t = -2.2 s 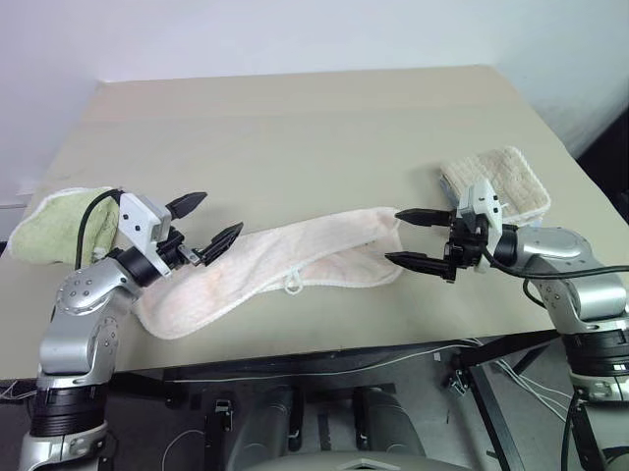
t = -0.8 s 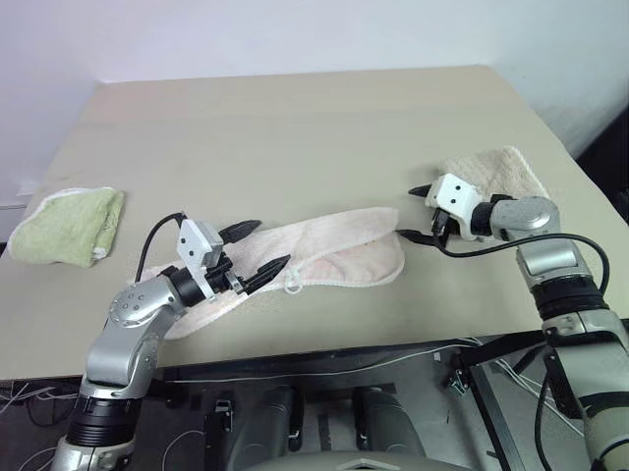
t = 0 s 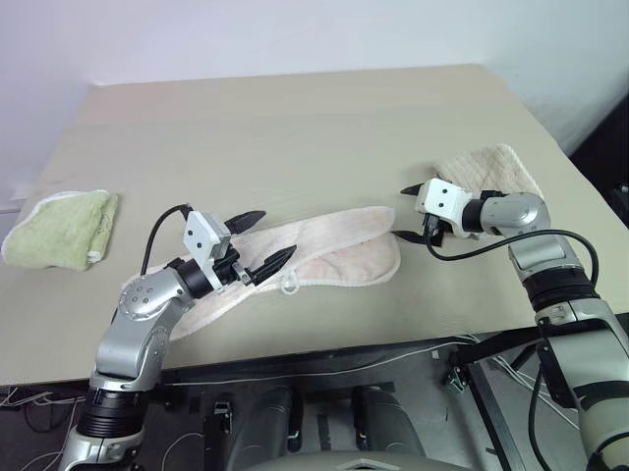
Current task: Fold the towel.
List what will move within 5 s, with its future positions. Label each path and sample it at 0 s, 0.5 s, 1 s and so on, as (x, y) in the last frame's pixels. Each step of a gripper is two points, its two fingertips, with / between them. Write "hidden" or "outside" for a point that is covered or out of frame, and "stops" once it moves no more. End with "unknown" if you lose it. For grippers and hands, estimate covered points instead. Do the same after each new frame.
pink towel: (267, 265) (265, 265) (265, 265) (269, 259) (281, 228) (291, 184) (304, 174) (311, 171) (314, 171) (317, 174) (301, 174)
left gripper: (266, 212)/(297, 245) (269, 211)/(300, 244) (270, 211)/(300, 245) (267, 215)/(297, 249) (261, 232)/(290, 266) (241, 239)/(270, 272) (251, 253)/(277, 290) (259, 262)/(279, 291) (267, 266)/(278, 281) (266, 240)/(269, 243) (220, 182)/(223, 184)
right gripper: (400, 191)/(390, 232) (392, 190)/(383, 231) (377, 194)/(372, 228) (369, 196)/(372, 201) (355, 113)/(357, 120) (354, 24)/(360, 35) (374, 19)/(379, 30) (384, 21)/(388, 32) (387, 27)/(390, 37) (391, 32)/(394, 42) (397, 56)/(399, 65)

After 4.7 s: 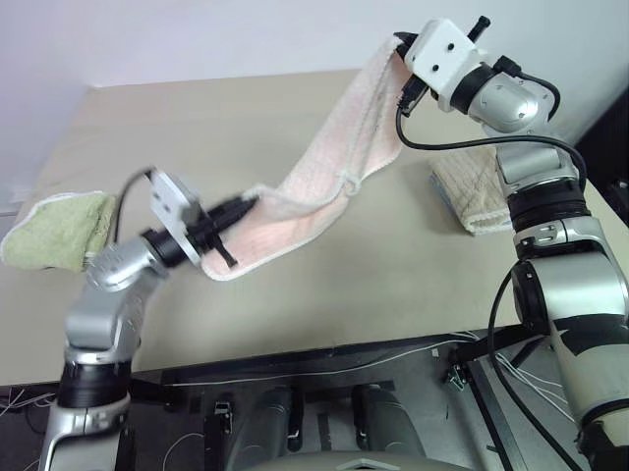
pink towel: (318, 177) (290, 173) (261, 169) (272, 211) (302, 246) (314, 264) (304, 257) (290, 209) (262, 117) (276, 188) (290, 237)
left gripper: (255, 196)/(258, 199) (197, 172)/(200, 175) (140, 148)/(142, 150) (136, 181)/(138, 183) (162, 239)/(165, 241) (161, 280)/(164, 282) (151, 253)/(154, 255) (124, 169)/(126, 171) (106, 53)/(109, 56) (138, 155)/(141, 157) (142, 245)/(145, 247)
right gripper: (393, 33)/(396, 43) (400, 72)/(401, 80) (407, 110)/(407, 117) (433, 210)/(431, 216) (466, 250)/(463, 257) (488, 260)/(485, 268) (484, 237)/(481, 242) (467, 165)/(464, 170) (428, 85)/(425, 92) (431, 174)/(427, 180) (442, 249)/(439, 256)

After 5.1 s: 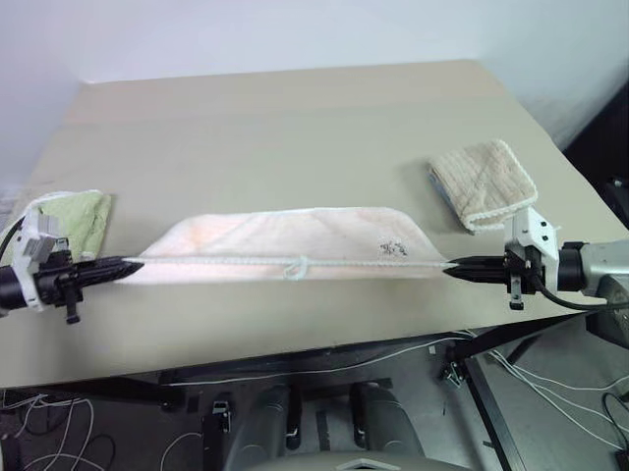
pink towel: (293, 246) (297, 281) (288, 269) (293, 263) (296, 264) (296, 264) (296, 264) (291, 264) (286, 264) (293, 265) (299, 267)
left gripper: (142, 262)/(144, 264) (141, 310)/(143, 313) (150, 250)/(153, 252) (162, 242)/(167, 245) (161, 234)/(177, 244) (140, 205)/(166, 220) (224, 215)/(243, 236) (255, 231)/(274, 257) (262, 232)/(281, 260) (263, 235)/(282, 264) (261, 238)/(281, 265)
right gripper: (445, 264)/(442, 271) (466, 307)/(462, 315) (446, 245)/(443, 252) (426, 226)/(422, 233) (425, 222)/(418, 236) (449, 206)/(429, 231) (462, 271)/(456, 268) (436, 286)/(429, 269) (423, 276)/(415, 260) (420, 274)/(414, 268) (416, 277)/(412, 273)

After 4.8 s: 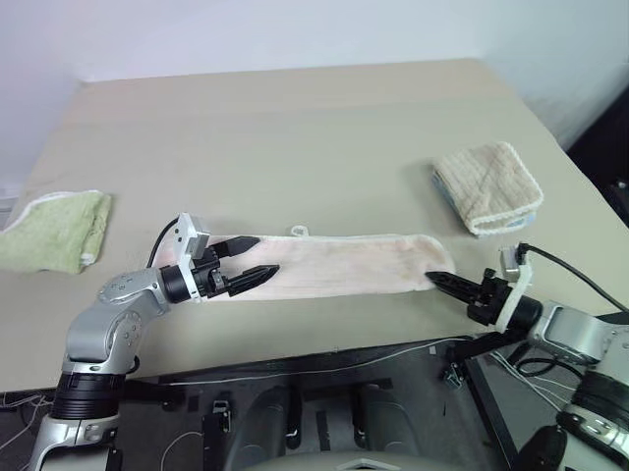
pink towel: (302, 267) (296, 267) (290, 267) (285, 267) stops
left gripper: (260, 238)/(280, 266) (262, 237)/(283, 264) (264, 235)/(285, 263) (264, 236)/(286, 263) (270, 239)/(291, 264) (310, 236)/(323, 252) (350, 232)/(356, 240) (365, 237)/(366, 240) (342, 255)/(343, 257) (330, 263)/(331, 265) (347, 252)/(348, 254)
right gripper: (429, 278)/(425, 274) (397, 276)/(394, 273) (366, 275)/(363, 272) (338, 276)/(335, 276) (328, 267)/(322, 282) (350, 255)/(346, 265) (373, 243)/(370, 248) (384, 232)/(382, 234) (365, 227)/(363, 229) (352, 228)/(350, 231) (351, 225)/(349, 228)

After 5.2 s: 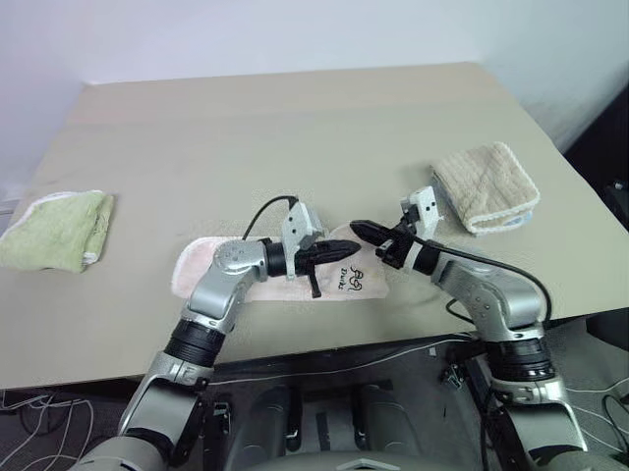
pink towel: (282, 267) (280, 273) (278, 273) (278, 273) (278, 273) (278, 273) (279, 274) (281, 275) (293, 270) (312, 263) (321, 266)
left gripper: (360, 244)/(362, 247) (347, 280)/(349, 283) (283, 199)/(306, 214) (157, 218)/(190, 221) (171, 294)/(177, 291) (168, 305)/(185, 276) (175, 297)/(186, 276) (179, 292)/(183, 284) (205, 252)/(207, 248) (252, 211)/(254, 209) (310, 243)/(312, 242)
right gripper: (351, 223)/(349, 225) (342, 252)/(341, 255) (339, 230)/(330, 243) (324, 234)/(314, 270) (316, 231)/(306, 267) (320, 231)/(309, 266) (324, 230)/(312, 265) (326, 229)/(313, 264) (340, 219)/(324, 252) (366, 206)/(345, 235) (405, 203)/(378, 228)

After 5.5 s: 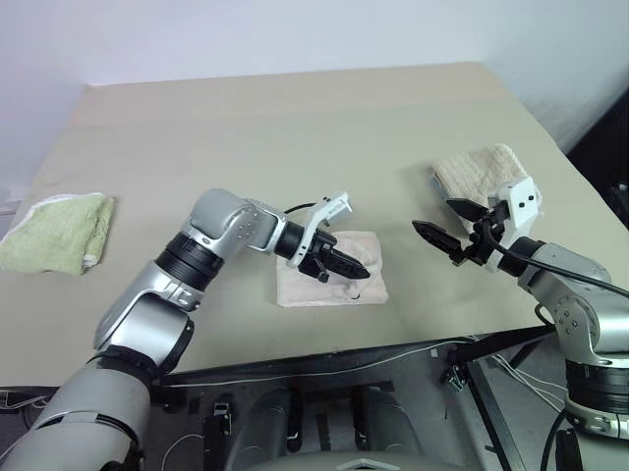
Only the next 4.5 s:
pink towel: (331, 269) (332, 269) (333, 269) (333, 269) (332, 269) (331, 269) (331, 269) (331, 269) (344, 270) (356, 267)
left gripper: (368, 275)/(371, 275) (358, 265)/(361, 265) (339, 247)/(341, 249) (329, 235)/(331, 238) (324, 228)/(328, 234) (319, 221)/(324, 230) (247, 219)/(268, 235) (271, 273)/(277, 267) (315, 265)/(321, 261) (347, 262)/(351, 259)
right gripper: (445, 200)/(412, 222) (414, 205)/(390, 221) (374, 210)/(362, 219) (340, 218)/(338, 221) (342, 224)/(340, 227) (344, 231)/(342, 234) (360, 220)/(345, 247) (366, 222)/(349, 253) (375, 223)/(355, 253) (384, 223)/(362, 252)

